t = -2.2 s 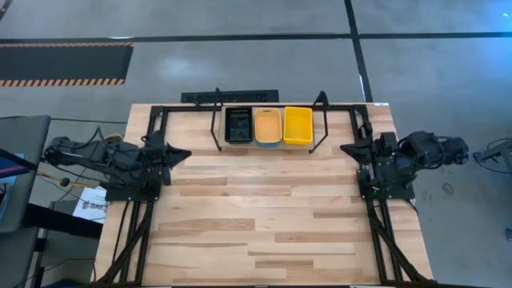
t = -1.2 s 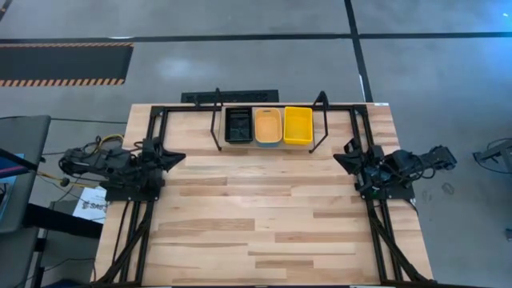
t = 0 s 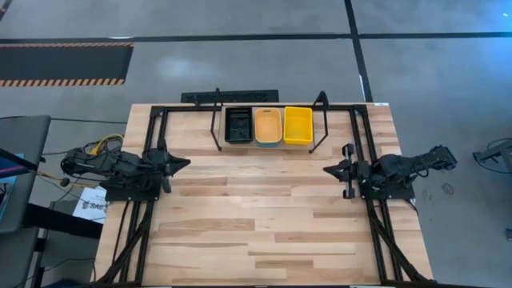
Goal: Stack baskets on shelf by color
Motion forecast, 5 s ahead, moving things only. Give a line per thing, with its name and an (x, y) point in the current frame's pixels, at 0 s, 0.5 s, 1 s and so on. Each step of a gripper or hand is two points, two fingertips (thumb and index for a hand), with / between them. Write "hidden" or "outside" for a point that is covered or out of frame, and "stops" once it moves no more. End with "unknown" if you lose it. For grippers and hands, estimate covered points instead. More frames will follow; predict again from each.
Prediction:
robot's left gripper: (191, 162)/(191, 162) (198, 168)/(198, 168) (198, 185)/(198, 185) (199, 179)/(199, 180) stops

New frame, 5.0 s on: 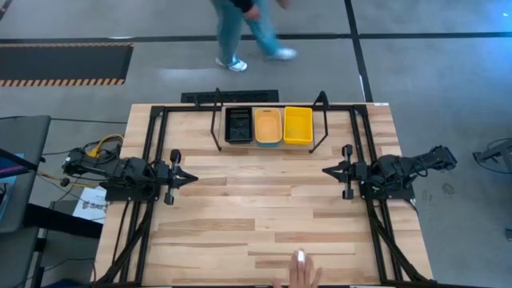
hand on the left: (259, 17)/(254, 20) (282, 28)/(278, 30) (308, 7)/(303, 9) (309, 30)/(303, 33) (303, 58)/(297, 61) (298, 76)/(293, 81) (275, 107)/(271, 114) (273, 105)/(269, 111) (274, 103)/(271, 108) (275, 102)/(273, 107) (277, 102)/(274, 106)
hand on the right: (275, 280)/(294, 255) outside outside outside outside outside outside outside outside outside (268, 286)/(274, 282)

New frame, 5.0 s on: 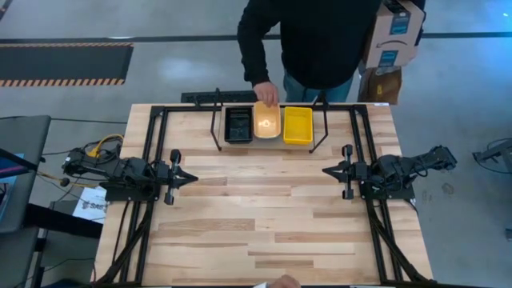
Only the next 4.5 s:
hand on the left: (277, 102)/(274, 106) (275, 97)/(270, 103) (277, 103)/(274, 108) (288, 88)/(282, 92) (369, 101)/(364, 104) (466, 121)/(459, 124) outside outside outside outside

